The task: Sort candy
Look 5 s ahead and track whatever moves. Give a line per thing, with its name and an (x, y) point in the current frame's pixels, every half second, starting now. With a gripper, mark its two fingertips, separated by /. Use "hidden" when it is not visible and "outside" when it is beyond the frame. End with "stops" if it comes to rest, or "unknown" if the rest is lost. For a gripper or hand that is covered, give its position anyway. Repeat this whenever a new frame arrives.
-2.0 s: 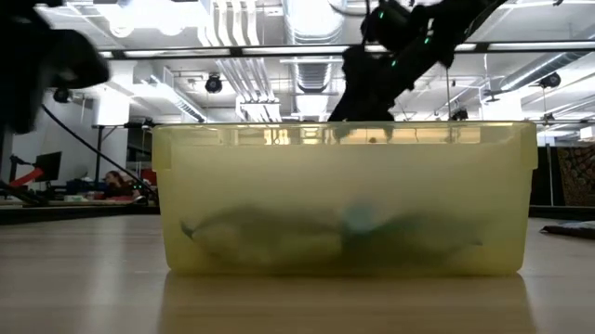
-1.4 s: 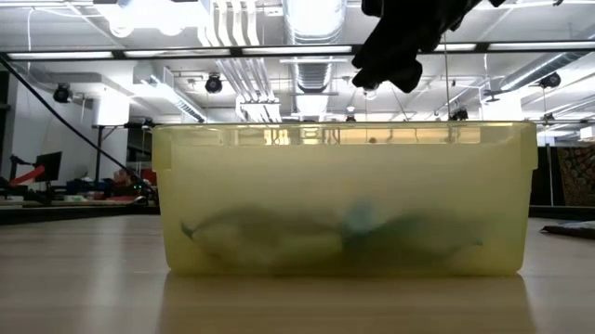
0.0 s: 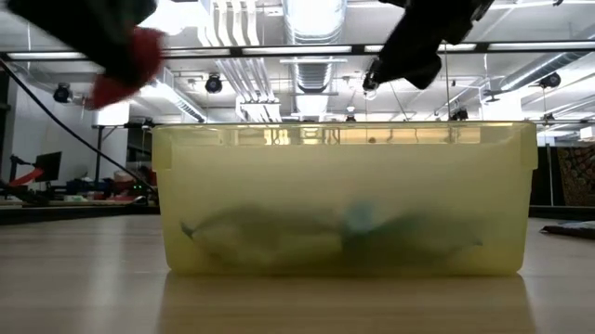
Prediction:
robot's left gripper: (140, 86)/(138, 86) (274, 112)/(274, 113) (310, 124)/(312, 125) (308, 124)/(314, 127) (271, 76)/(275, 73) outside outside (221, 5)/outside (219, 14)/(222, 3) stops
robot's right gripper: (386, 59)/(380, 77) (434, 69)/(429, 86) (427, 77)/(424, 90) (416, 91)/(418, 101) (470, 159)/(482, 156) (493, 202)/(506, 200) (484, 212)/(494, 211) (487, 208)/(489, 208) (385, 119)/(386, 121) (326, 131)/(327, 133) (312, 146)/(317, 152)

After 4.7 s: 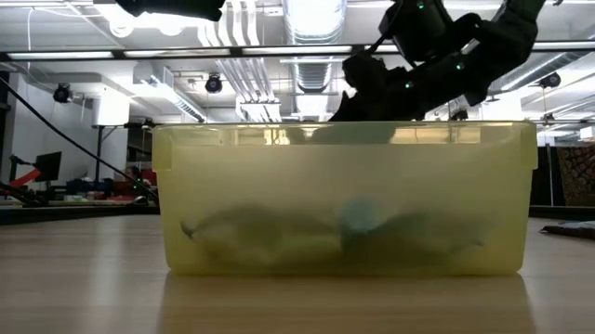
snack bar with blue end: (580, 225) (580, 225) (580, 225) (580, 225) (577, 225) (563, 223) hidden (389, 73) (378, 165) (377, 224) (381, 225)
robot's left gripper: (219, 15)/(222, 4) (219, 18)/(222, 7) (224, 27)/(227, 19) (224, 27)/(227, 19) (224, 28)/(228, 20) (226, 31)/(230, 23) stops
robot's right gripper: (315, 142)/(316, 144) (317, 139)/(324, 149) (443, 143)/(452, 158) outside outside (554, 220)/(558, 215) (510, 182)/(510, 182) (403, 40)/(403, 40) (396, 109)/(394, 111) (400, 79)/(391, 100) (492, 151)/(500, 161)

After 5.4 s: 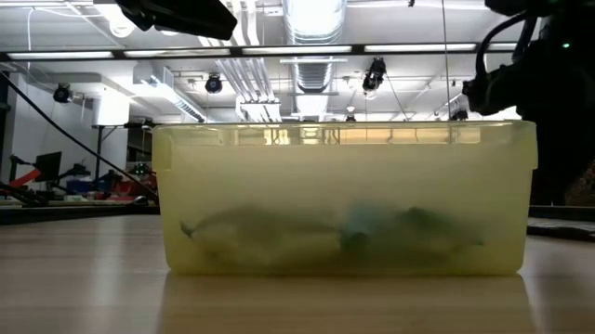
robot's left gripper: (229, 34)/(234, 26) (231, 36)/(236, 28) (231, 36)/(236, 29) (231, 36)/(236, 29) (232, 37)/(238, 30) (232, 37)/(238, 30) (232, 38)/(237, 30) (232, 38)/(238, 31) (234, 39)/(241, 32) (239, 38)/(247, 29) (239, 38)/(247, 29)
robot's right gripper: (541, 194)/(552, 193) (558, 230)/(567, 223) (556, 227)/(558, 225) (524, 191)/(526, 191) (396, 109)/(398, 110) (332, 112)/(335, 113) (341, 141)/(343, 142) (357, 165)/(357, 165) (363, 187)/(363, 187) (351, 205)/(351, 205) (345, 207)/(345, 207)

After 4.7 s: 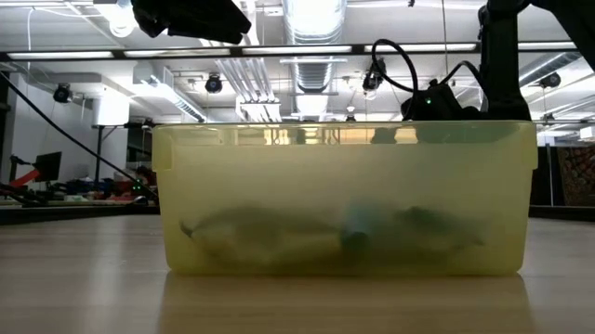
robot's right gripper: (346, 203)/(346, 203) (347, 210)/(347, 210) (371, 217)/(371, 217) (392, 184)/(392, 184) (389, 201)/(397, 205) (374, 208)/(388, 211) (376, 220)/(385, 220) (386, 207)/(386, 207) (380, 143)/(380, 143) (360, 132)/(360, 132) (341, 162)/(344, 162)

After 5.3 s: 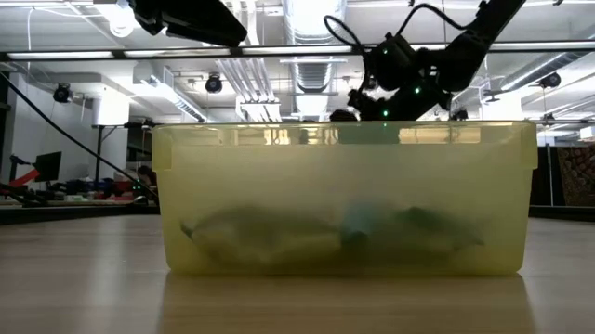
robot's left gripper: (237, 42)/(244, 36) (236, 44)/(243, 39) (236, 45)/(242, 40) (234, 48)/(240, 44) (229, 64)/(234, 62) (228, 66)/(233, 63) (229, 65)/(234, 62) (231, 61)/(237, 57) (234, 55)/(241, 49) stops
robot's right gripper: (337, 158)/(346, 160) (366, 131)/(372, 142) (501, 150)/(507, 160) outside outside outside outside (419, 117)/(420, 118) (333, 97)/(334, 98) (320, 127)/(327, 132) (330, 107)/(336, 121)

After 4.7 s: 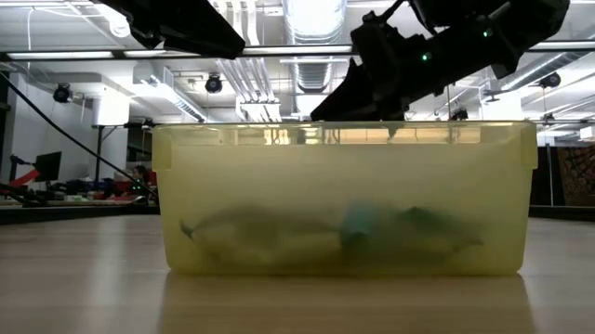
black wrapped snack bar: hidden hidden hidden hidden hidden hidden hidden hidden (539, 191) (502, 198) (503, 210)
robot's left gripper: (235, 53)/(242, 47) (235, 53)/(242, 46) (236, 52)/(243, 46) (238, 48)/(245, 41) (247, 28)/(255, 18) stops
robot's right gripper: (319, 116)/(327, 124) (342, 97)/(346, 117) (500, 69)/(479, 98) outside outside outside outside outside (533, 127)/(533, 127) (490, 142)/(490, 142) (487, 185)/(493, 182)

